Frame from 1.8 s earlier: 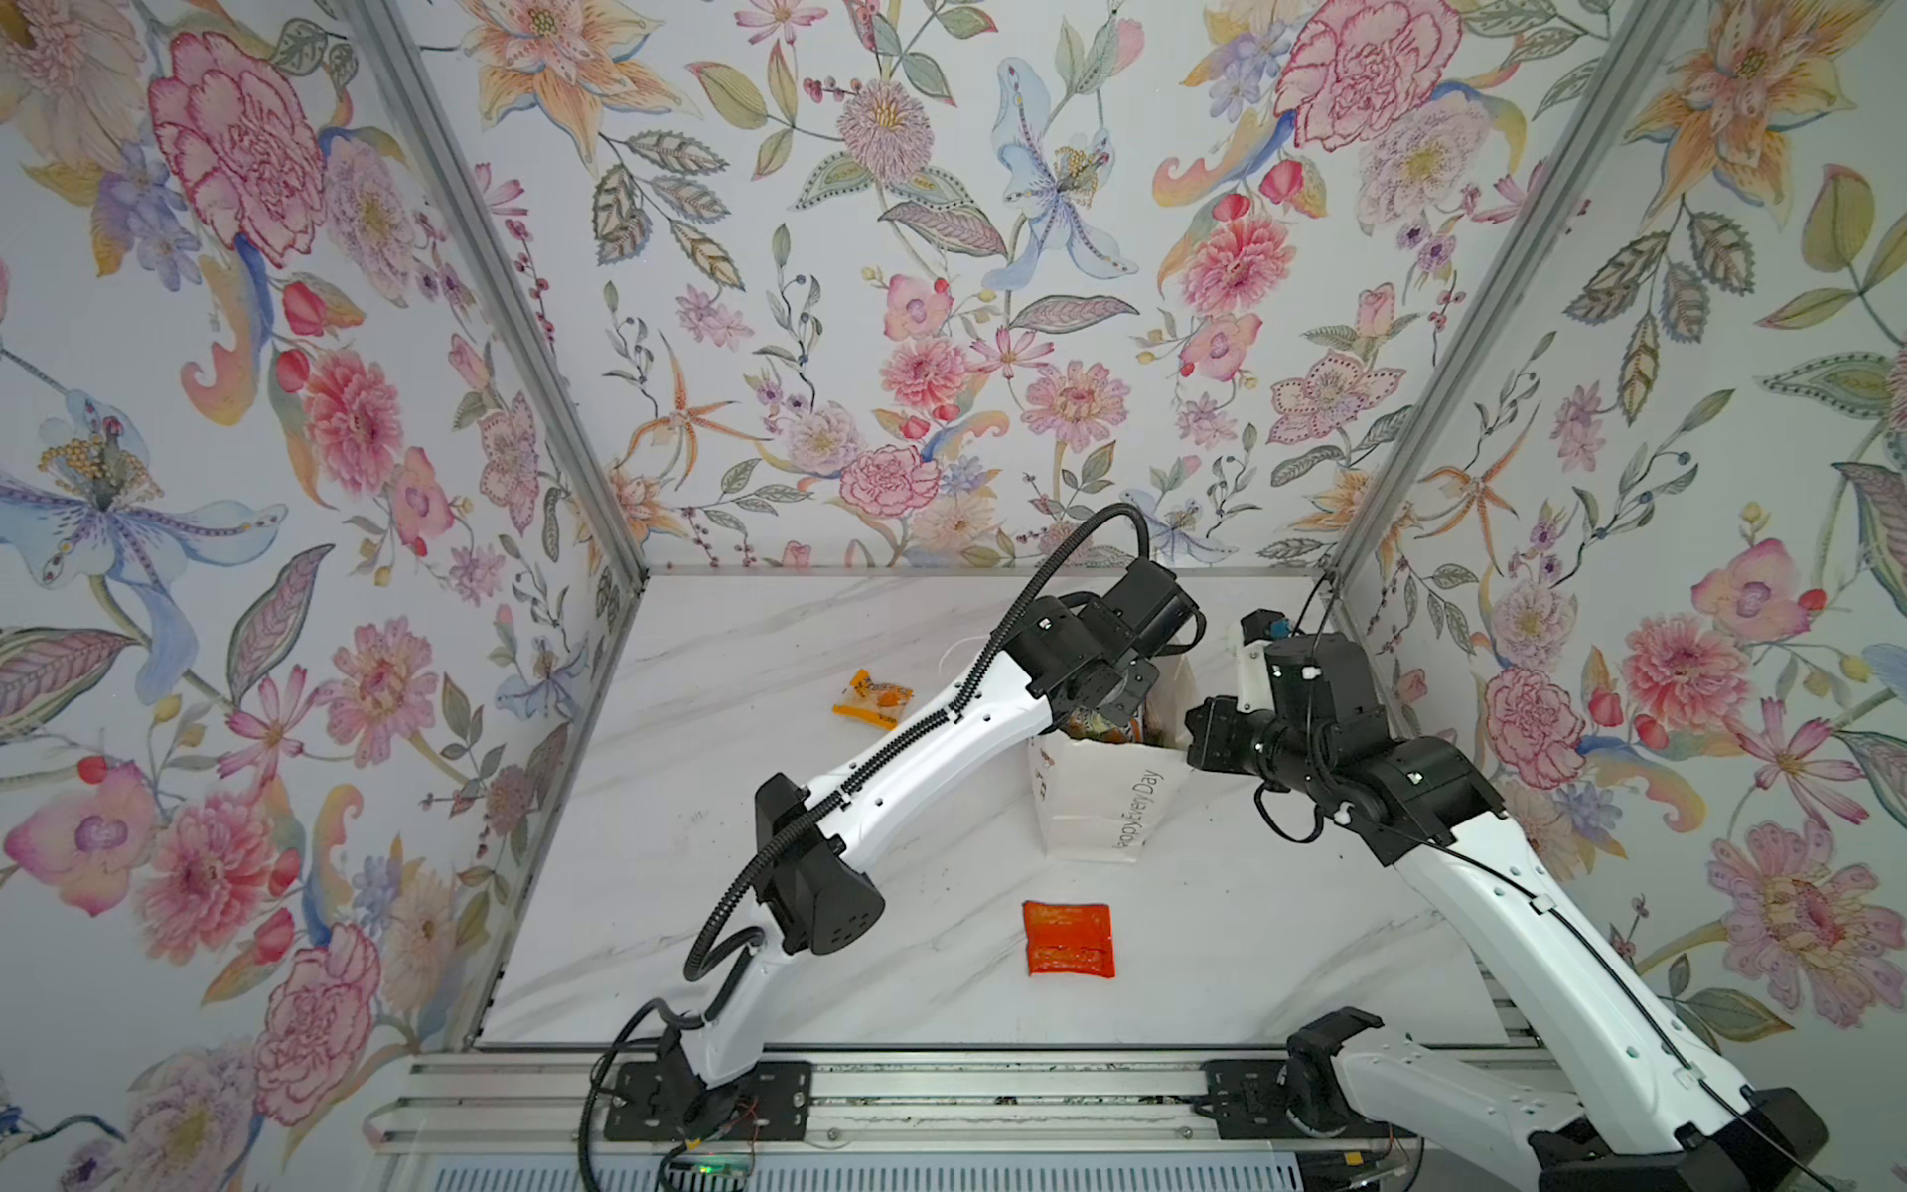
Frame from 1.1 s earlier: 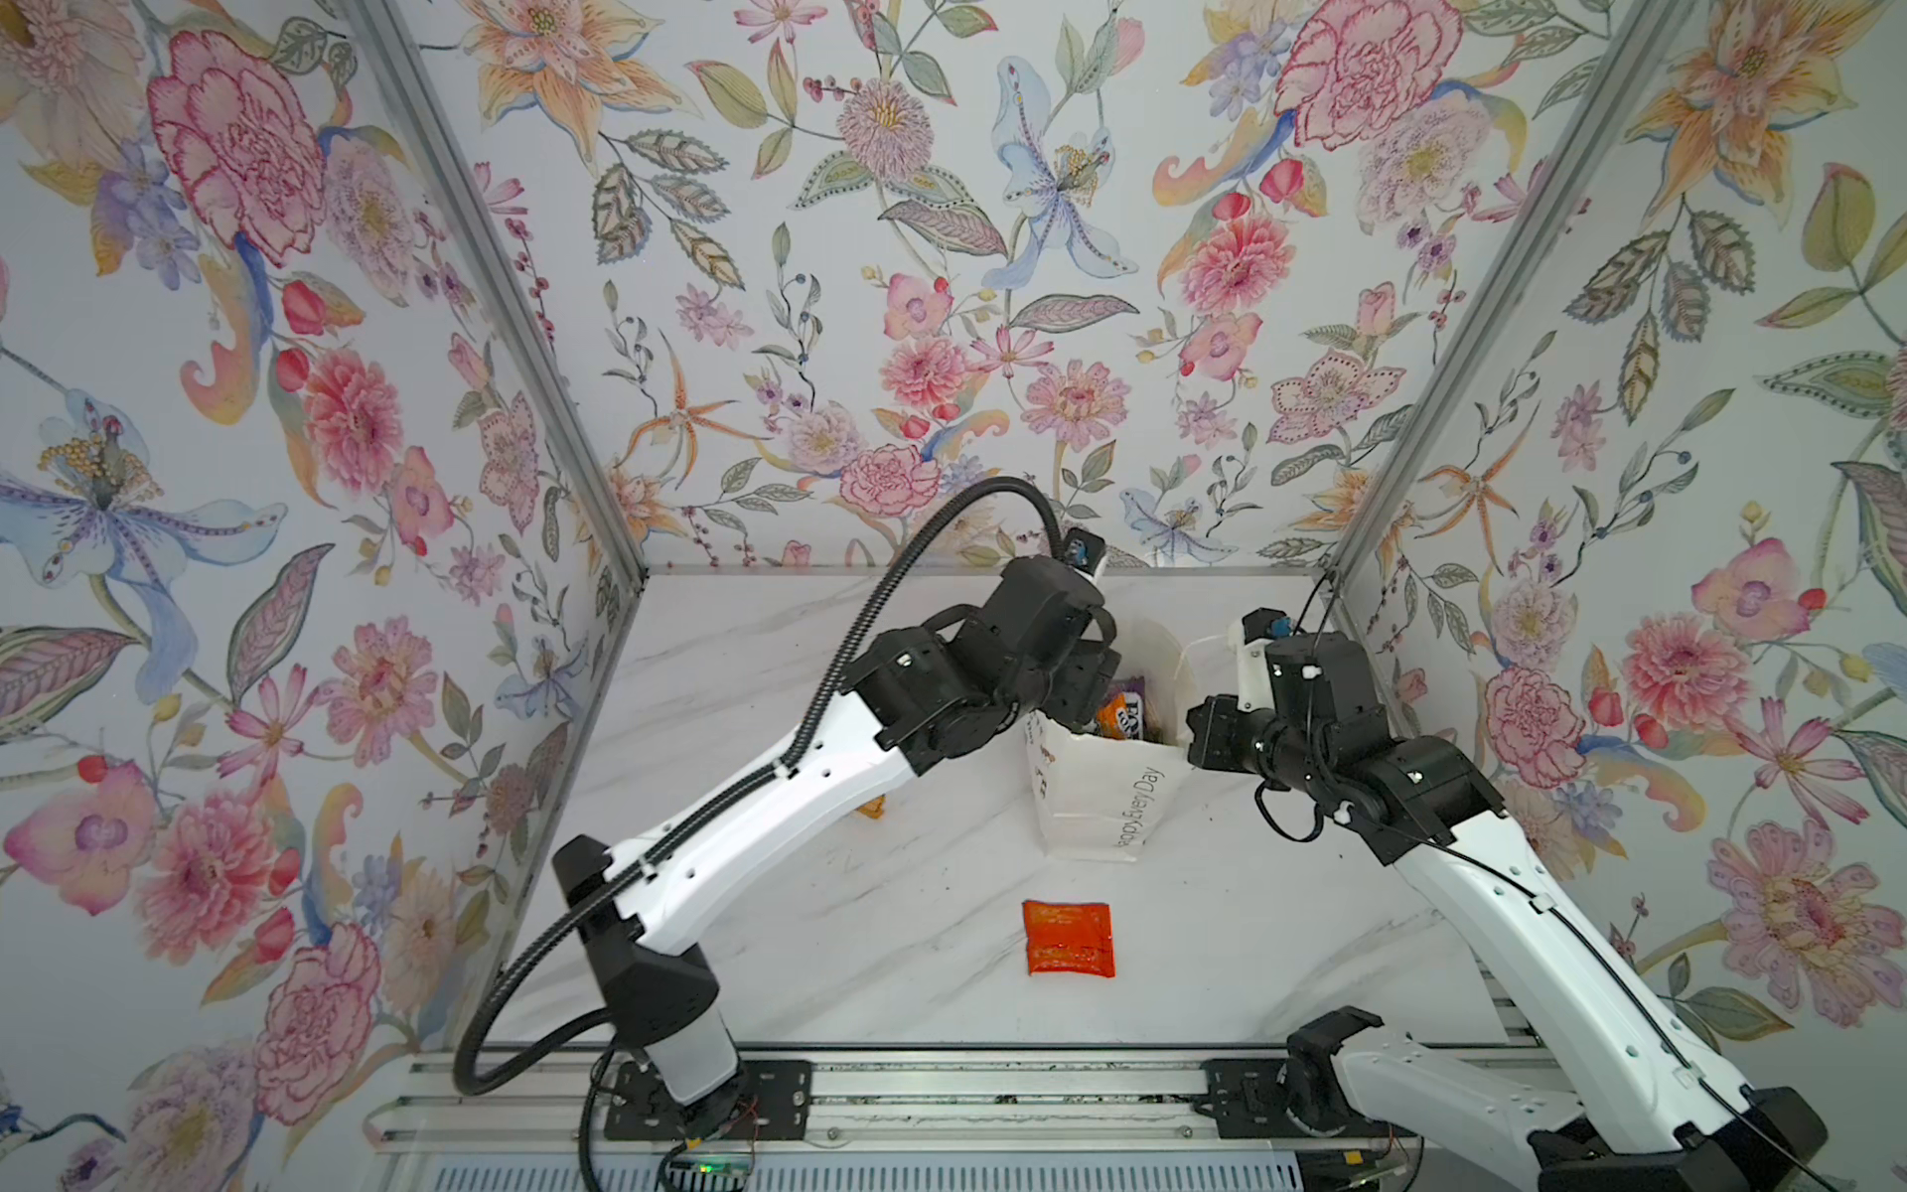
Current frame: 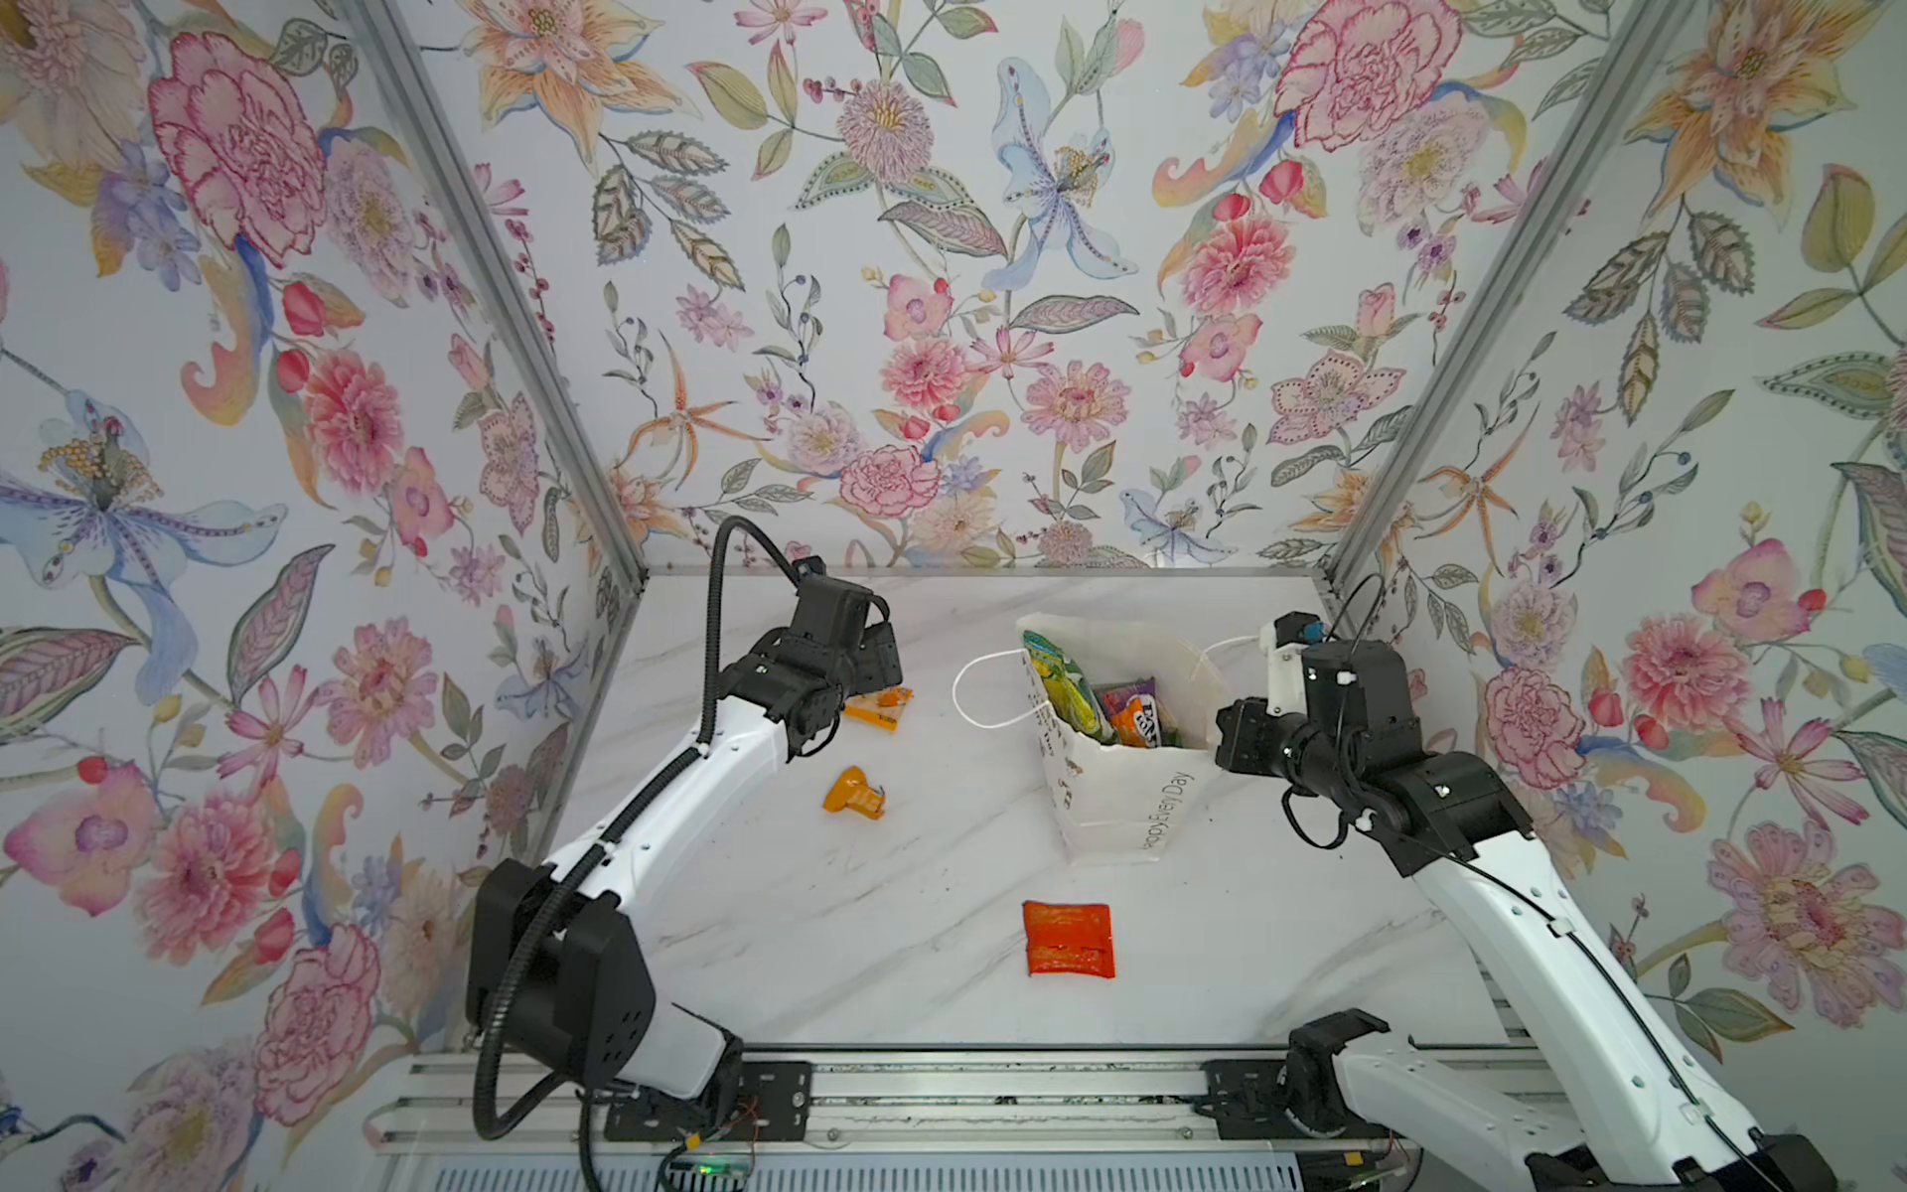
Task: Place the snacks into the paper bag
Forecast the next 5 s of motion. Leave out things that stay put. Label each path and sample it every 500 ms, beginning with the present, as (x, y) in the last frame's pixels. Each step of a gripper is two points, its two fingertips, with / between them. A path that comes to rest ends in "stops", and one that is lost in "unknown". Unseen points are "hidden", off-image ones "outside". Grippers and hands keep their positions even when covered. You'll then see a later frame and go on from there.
orange snack packet: (873, 700) (873, 700) (900, 709) (921, 717) (925, 718) (927, 718) (909, 724) (888, 676) (933, 630) (1050, 622) hidden
robot's left gripper: (819, 663)/(886, 636) (820, 693)/(879, 671) (856, 703)/(900, 691) (894, 717)/(935, 711) (891, 693)/(929, 689) (915, 714)/(923, 713) (902, 718)/(902, 718) (867, 675)/(867, 675) (921, 626)/(921, 626) (1032, 628)/(1032, 628) (1135, 665)/(1135, 665)

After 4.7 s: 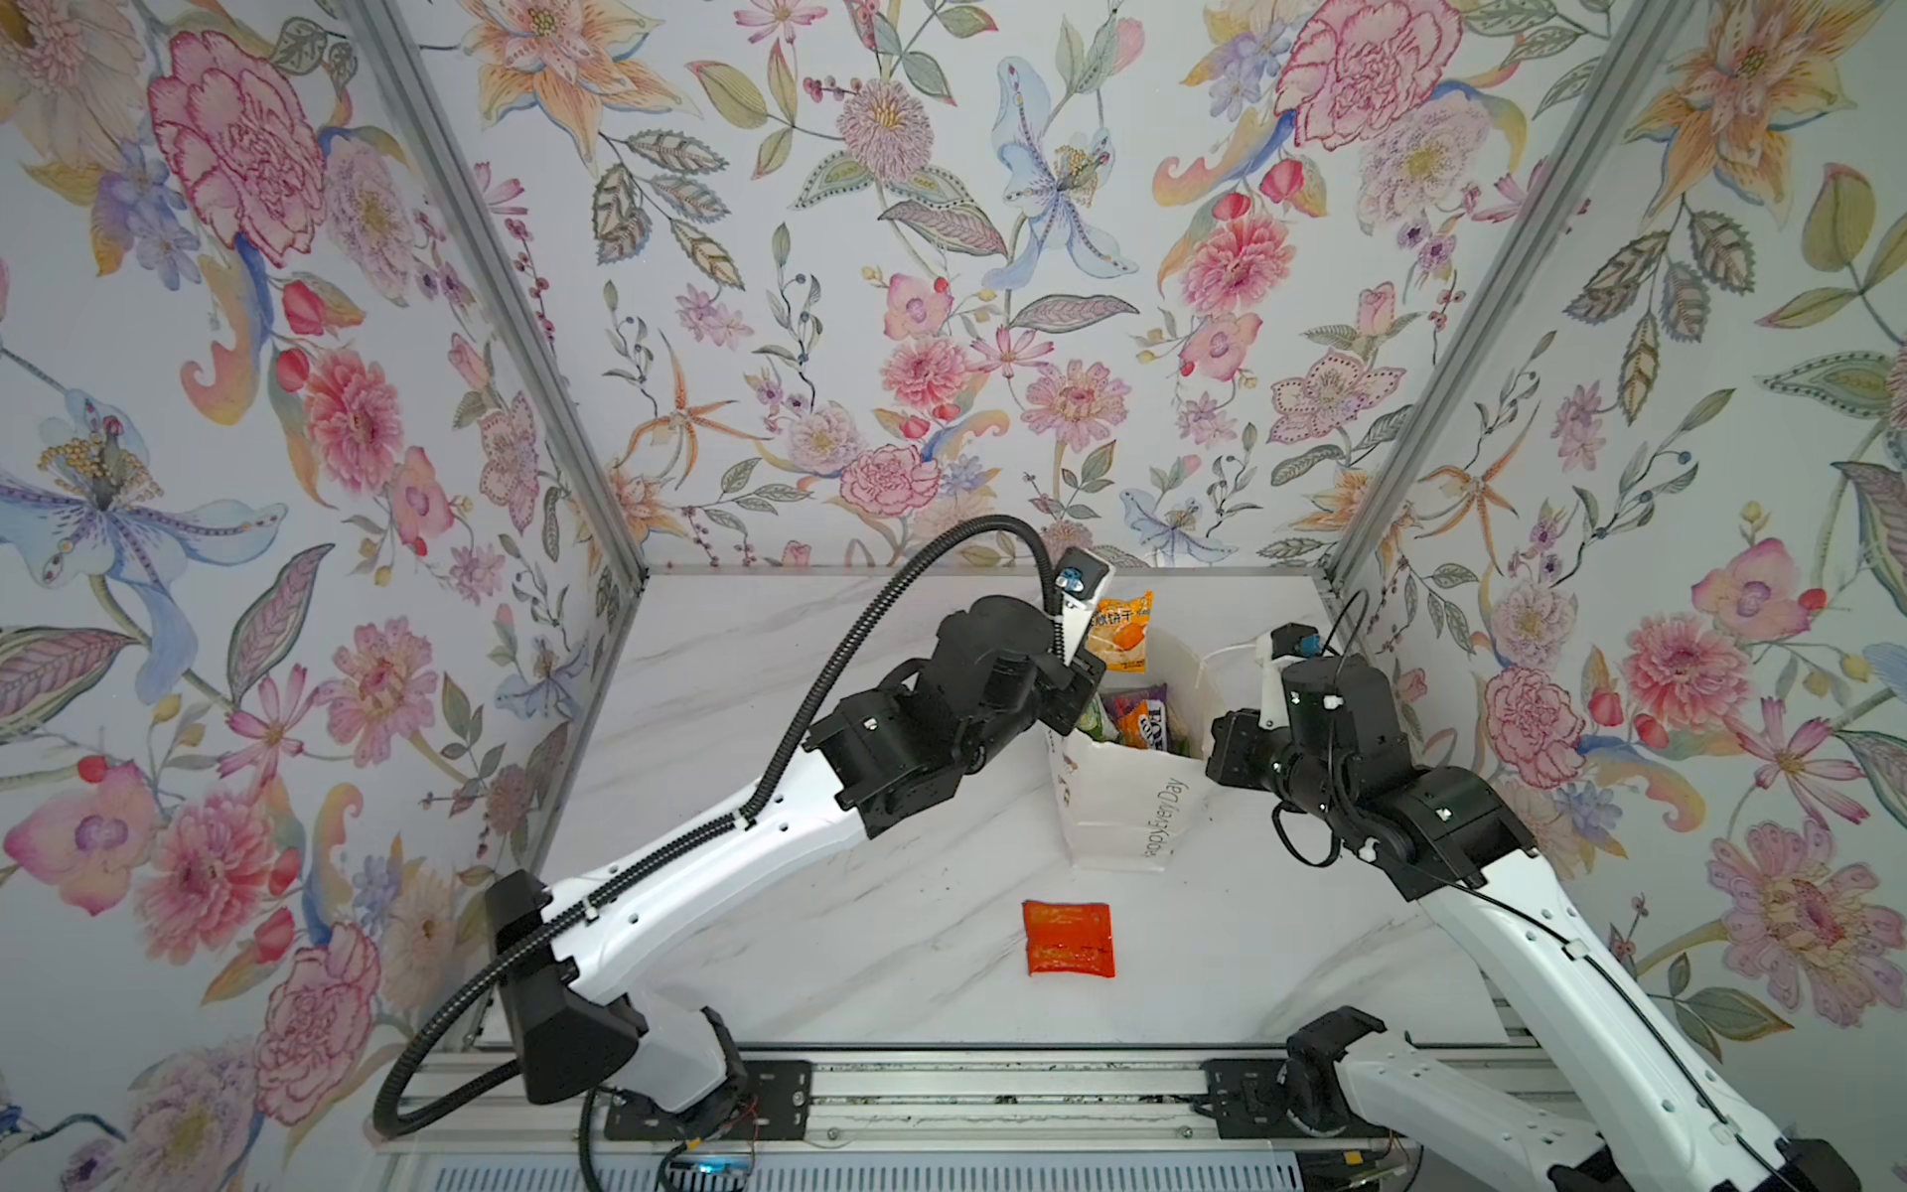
orange snack packet: (1111, 632) hidden hidden hidden (1124, 705) stops
robot's left gripper: (1098, 630)/(1098, 630) (1139, 664)/(1139, 664) (1142, 660)/(1142, 660) (1113, 638)/(1133, 651) (1068, 637)/(1115, 663) (967, 695)/(1028, 728) (973, 812)/(1029, 859) (1032, 915)/(1065, 981) (1058, 930)/(1080, 996) (1062, 936)/(1074, 974) (1064, 947)/(1067, 957)

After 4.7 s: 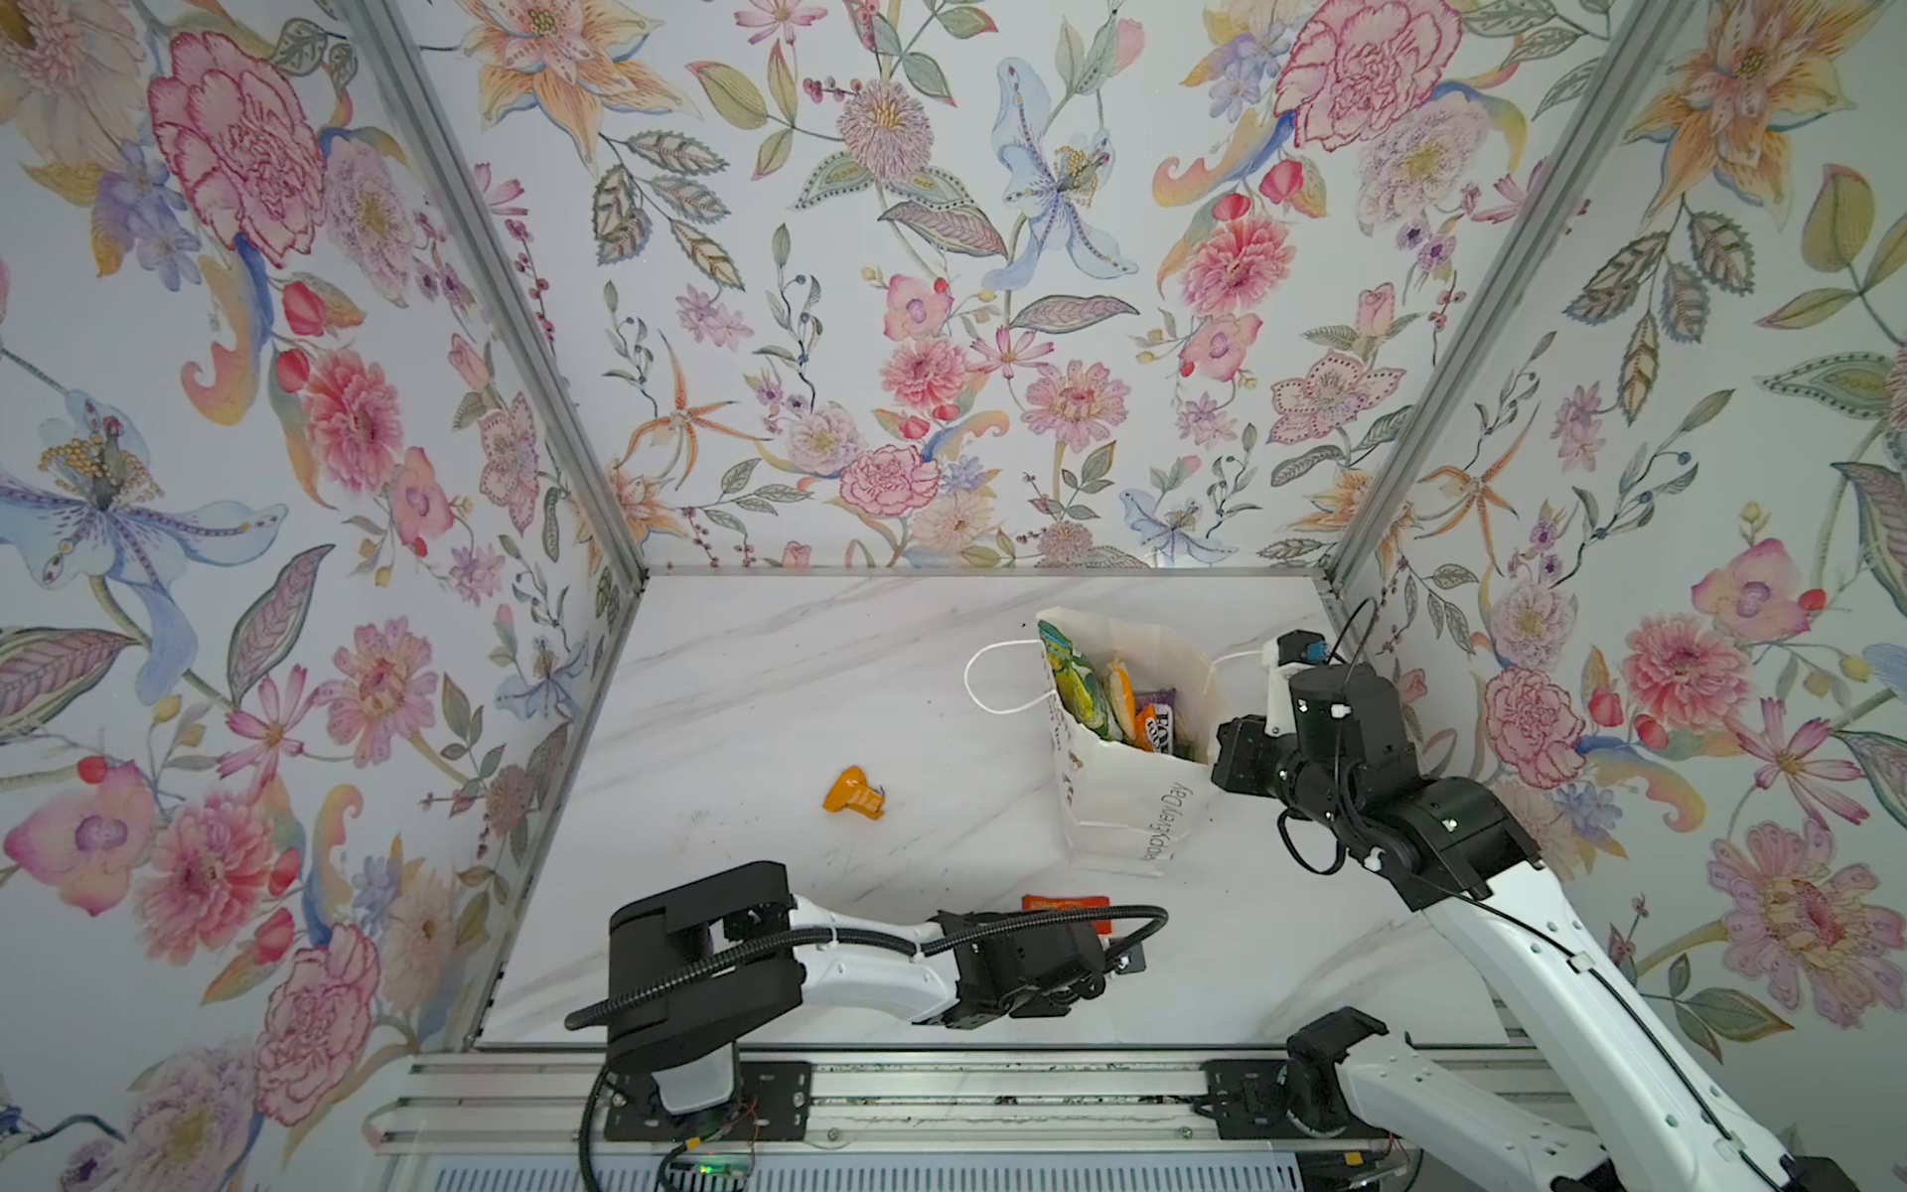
red snack packet: (1067, 927) (1045, 902) (1023, 878) (989, 787) (1028, 690) (1110, 640) (1170, 650) (1177, 682) (1171, 745) stops
robot's left gripper: (1065, 940)/(1073, 966) (1059, 949)/(1061, 953) (1028, 913)/(1029, 915) (977, 811)/(979, 813) (1004, 709)/(1007, 710) (1111, 664)/(1113, 665) (1160, 673)/(1163, 674) (1160, 696)/(1162, 697) (1149, 695)/(1170, 713) (1099, 669)/(1141, 702) (888, 637)/(971, 657)

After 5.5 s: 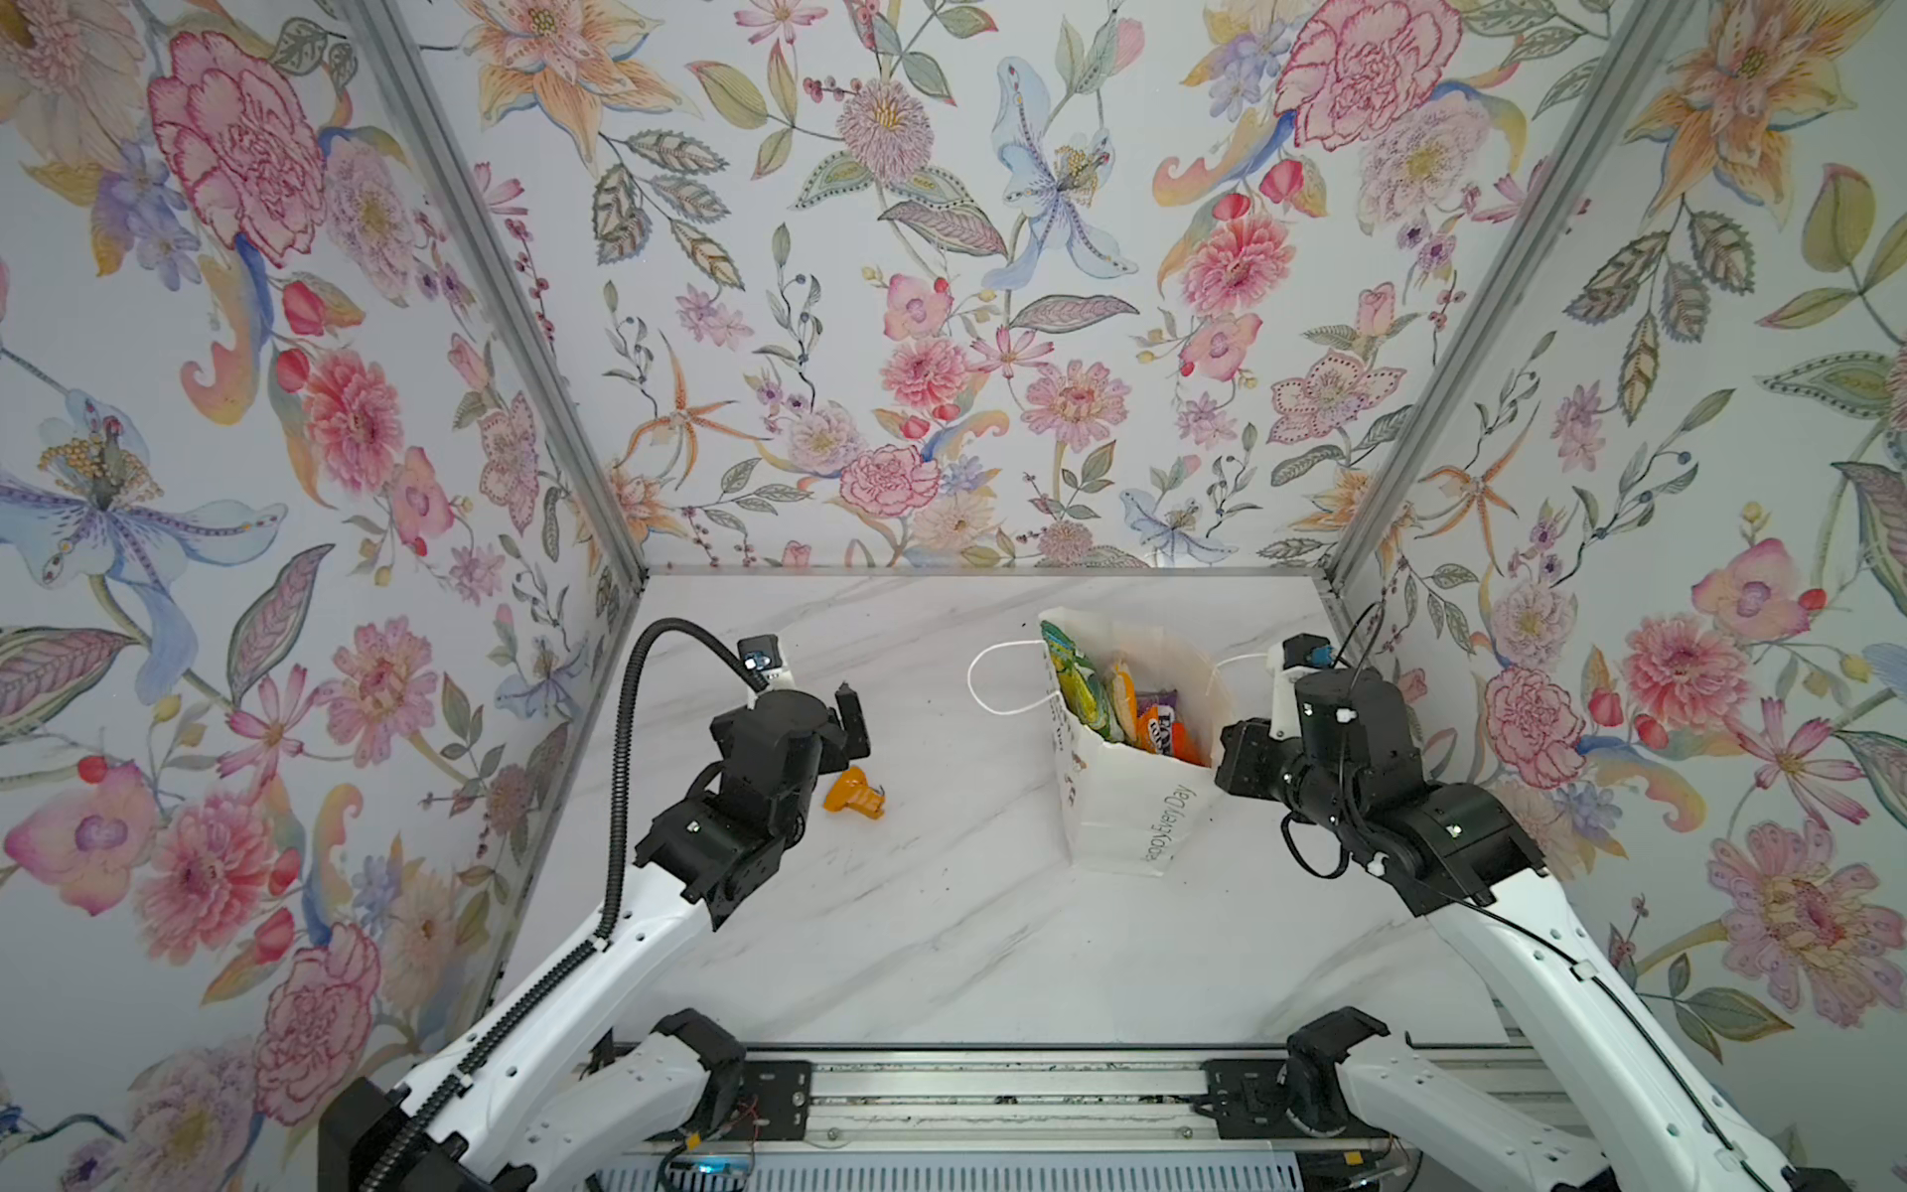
orange jelly cup: (855, 793) (855, 793) hidden hidden hidden hidden hidden (892, 669) (1048, 575) (1164, 616) (1179, 642)
robot's left gripper: (776, 709)/(853, 683) (804, 796)/(857, 760) (825, 825)/(872, 790) (852, 805)/(897, 776) (854, 797)/(884, 783) (846, 808)/(866, 799) (848, 792)/(868, 782) (849, 671)/(872, 662) (1038, 593)/(1065, 592) (1147, 636)/(1175, 641) (1164, 667)/(1191, 675)

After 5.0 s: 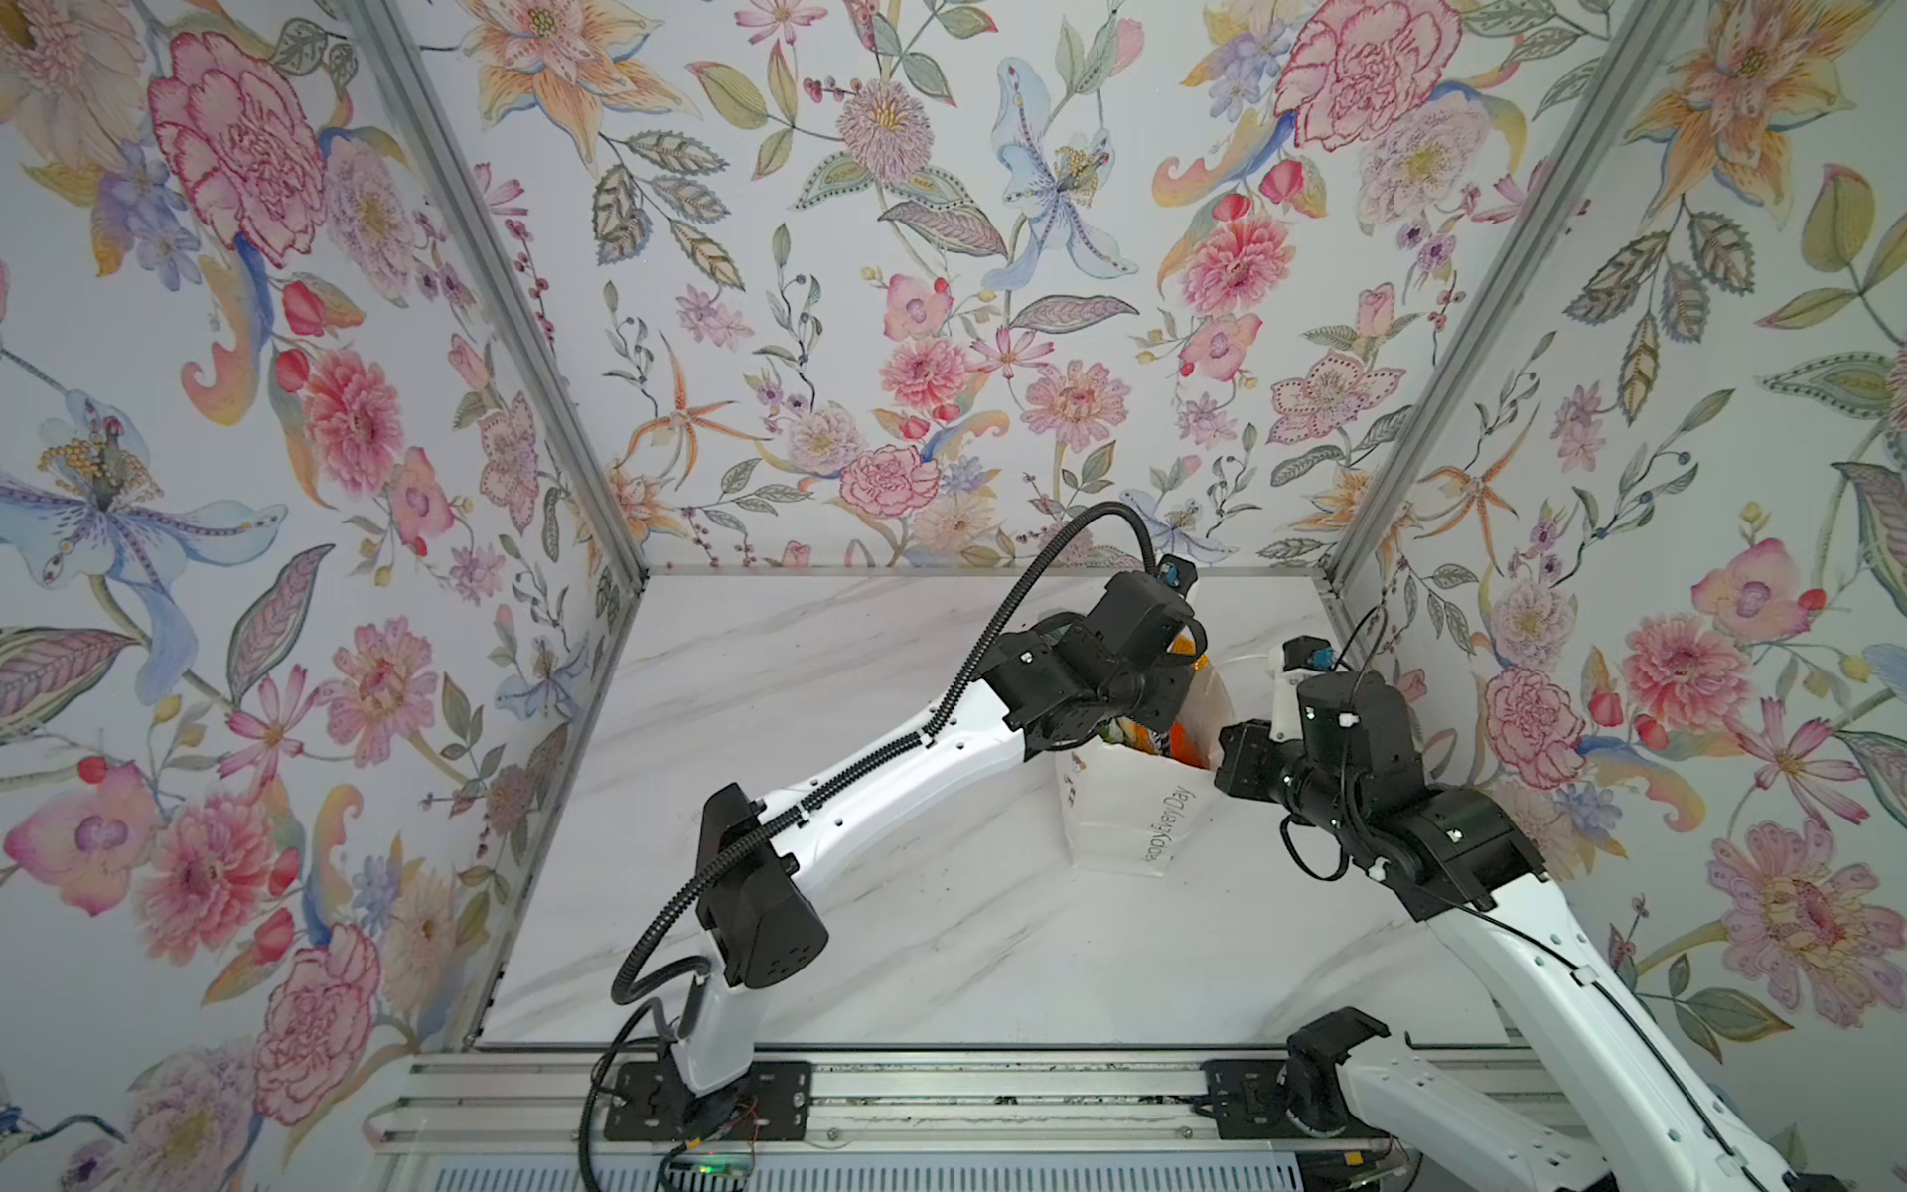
white paper bag: (1132, 745) (1132, 745) (1133, 745) (1135, 745) (1135, 745) (1133, 745) (1129, 745) (1106, 734) (1061, 707) (1028, 683) (1018, 675)
orange snack packet: hidden hidden (1123, 703) (1123, 703) (1123, 703) (1121, 703) (1117, 703) (1096, 697) (1057, 682) (1026, 669) (1013, 665)
red snack packet: (1174, 745) (1174, 745) (1174, 745) (1177, 748) (1177, 748) (1175, 748) (1170, 747) (1145, 732) (1094, 707) (1054, 689) (1040, 687)
orange jelly cup: (1180, 644) (1138, 724) (1132, 718) (1132, 718) (1132, 718) (1130, 718) (1126, 718) (1102, 711) (1056, 701) (1021, 690) (1009, 685)
green and yellow snack bag: hidden hidden (1079, 682) (1079, 682) (1079, 682) (1079, 684) (1078, 685) (1062, 678) (1028, 658) (1014, 631) (1019, 613)
robot's left gripper: (1164, 668)/(1191, 675) (1143, 665)/(1196, 683) (1038, 626)/(1089, 630) (1024, 656)/(1069, 658) (1037, 663)/(1073, 665) (1041, 660)/(1069, 662) (1048, 659)/(1064, 661) (1056, 659)/(1058, 659) (1066, 615)/(1066, 615) (1003, 640)/(1003, 640) (991, 620)/(991, 620)
robot's right gripper: (1221, 730)/(1221, 730) (1221, 730)/(1221, 730) (1224, 731)/(1224, 731) (1225, 733)/(1225, 733) (1225, 734)/(1225, 734) (1225, 733)/(1225, 733) (1212, 731)/(1212, 731) (1198, 716)/(1198, 716) (1156, 648)/(1156, 648) (1061, 681)/(1062, 681) (1067, 662)/(1067, 662)

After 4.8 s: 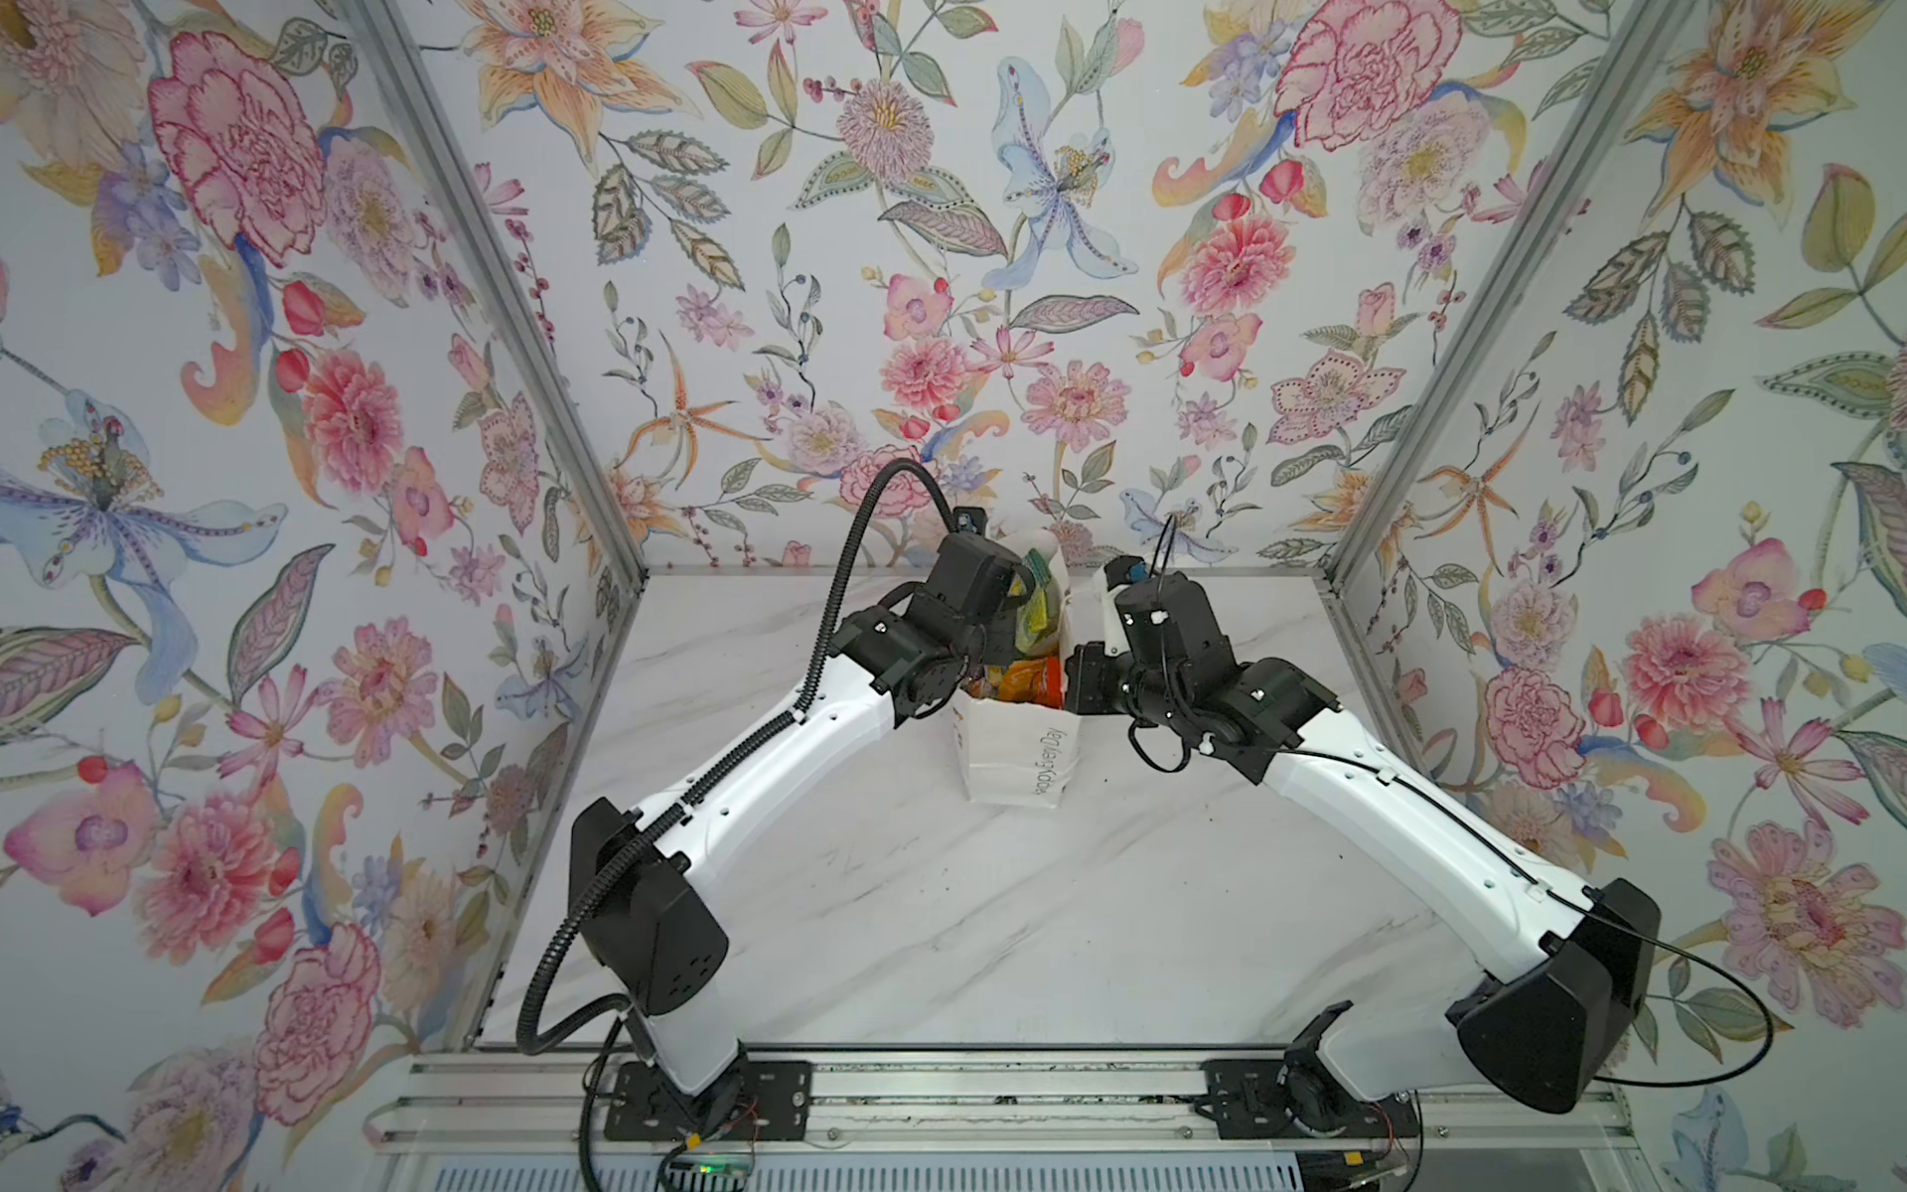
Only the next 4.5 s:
robot's left gripper: (993, 608)/(993, 608) (973, 619)/(973, 619) (983, 606)/(994, 603) (960, 594)/(1013, 586) (847, 588)/(937, 580) (686, 713)/(776, 676) (667, 760)/(751, 729) (693, 758)/(774, 747) (677, 731)/(755, 714) (677, 733)/(755, 715)
robot's right gripper: (1066, 661)/(1066, 661) (1075, 659)/(1075, 659) (1066, 643)/(1091, 643) (1074, 626)/(1131, 628) (1165, 606)/(1239, 612) (1229, 689)/(1317, 693) (1245, 727)/(1332, 743) (1220, 741)/(1301, 747) (1234, 728)/(1310, 735) (1238, 725)/(1314, 735)

